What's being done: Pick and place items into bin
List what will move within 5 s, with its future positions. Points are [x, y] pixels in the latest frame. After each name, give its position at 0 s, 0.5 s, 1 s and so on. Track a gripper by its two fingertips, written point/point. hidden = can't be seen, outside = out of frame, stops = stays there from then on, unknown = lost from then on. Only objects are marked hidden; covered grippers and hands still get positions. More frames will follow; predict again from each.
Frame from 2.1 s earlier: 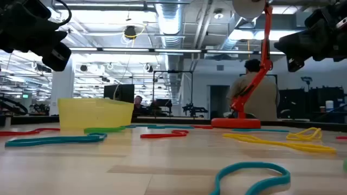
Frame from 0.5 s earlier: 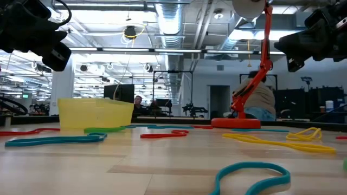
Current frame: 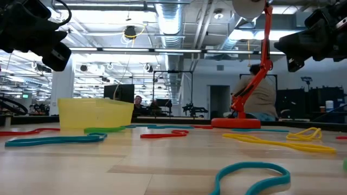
robot's left gripper: [64, 35]/[58, 29] [64, 35]/[58, 29] [64, 35]/[58, 29] [64, 35]/[58, 29] [64, 35]/[58, 29] [64, 35]/[58, 29] [64, 35]/[58, 29] [65, 34]/[58, 30] [77, 23]/[73, 20] [78, 29]/[74, 24] [80, 15]/[75, 10]
robot's right gripper: [279, 42]/[274, 46] [279, 42]/[274, 46] [279, 42]/[274, 46] [279, 42]/[274, 46] [279, 42]/[274, 46] [279, 42]/[274, 46] [279, 42]/[274, 46] [279, 42]/[274, 46] [279, 42]/[274, 46] [282, 13]/[278, 19] [268, 51]/[265, 57]

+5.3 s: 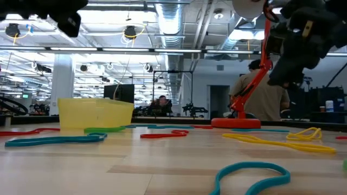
yellow rubber band: [305, 134] [305, 134] [305, 134] [305, 134] [305, 135] [308, 136] [308, 136] [281, 121] [211, 92] [145, 83] [110, 97]
robot's left gripper: [89, 1]/outside outside outside outside outside outside outside outside outside outside outside
robot's right gripper: [271, 79]/[269, 85] [282, 76]/[279, 82] [257, 69]/[255, 75] [301, 120]/[297, 123] [307, 137]/[303, 139] [320, 139]/[314, 140] [317, 138]/[311, 139] [292, 142]/[292, 142] [189, 45]/[189, 45] [136, 68]/[136, 68] [105, 91]/[105, 91]

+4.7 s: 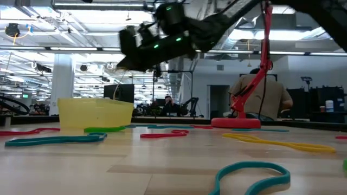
yellow rubber band: [118, 79] [107, 103] hidden hidden hidden hidden hidden hidden hidden hidden hidden
yellow rubber band: hidden hidden hidden hidden hidden hidden hidden hidden hidden [191, 46] [164, 66]
robot's right gripper: [116, 68]/[116, 68] [103, 96]/[105, 96] [106, 82]/[109, 83] [196, 59]/[198, 60] [301, 4]/[297, 10] outside outside outside outside [213, 31]/[213, 31] [136, 44]/[136, 44]

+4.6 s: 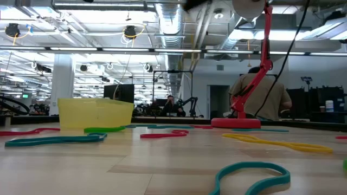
yellow rubber band: [191, 46] [157, 70] [124, 95] [117, 105] hidden hidden hidden hidden hidden hidden hidden
yellow rubber band: [278, 143] [278, 143] [278, 143] [278, 143] [278, 143] [278, 143] [278, 143] [270, 139] [230, 120] [190, 100] [156, 91]
robot's right gripper: [184, 11]/[184, 11] [131, 58]/[131, 58] [115, 77]/[115, 77] [115, 89]/[117, 90] [124, 77]/[127, 79] [219, 59]/[217, 62] [269, 114]/[267, 114] [264, 144]/[263, 143] [258, 149]/[258, 148] [216, 97]/[216, 97] [147, 48]/[147, 48]

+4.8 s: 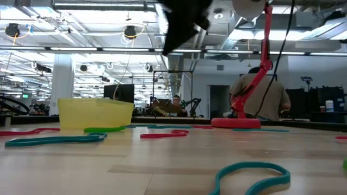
yellow rubber band: [166, 88] [141, 95] [115, 101] [114, 103] hidden hidden hidden hidden hidden hidden hidden
robot's left gripper: outside outside outside outside outside outside outside outside outside [123, 37]/[120, 26] outside
robot's right gripper: [164, 56]/[164, 56] [120, 47]/[120, 47] [110, 88]/[110, 88] [107, 89]/[108, 90] [106, 88]/[111, 91] [135, 37]/[138, 40] outside/[236, 1] outside [315, 21]/[301, 33] [281, 40]/[273, 49] [272, 57]/[266, 63]

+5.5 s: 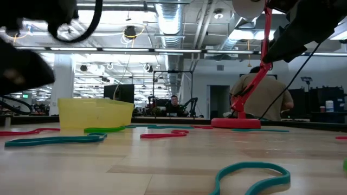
yellow rubber band: hidden hidden hidden hidden hidden hidden [50, 80] [109, 78] [122, 96] [111, 105] [110, 106]
robot's left gripper: outside outside outside outside outside outside [69, 61]/[69, 61] [127, 45]/[127, 45] [113, 74]/[113, 74] [89, 85]/[89, 85] [98, 80]/[98, 80]

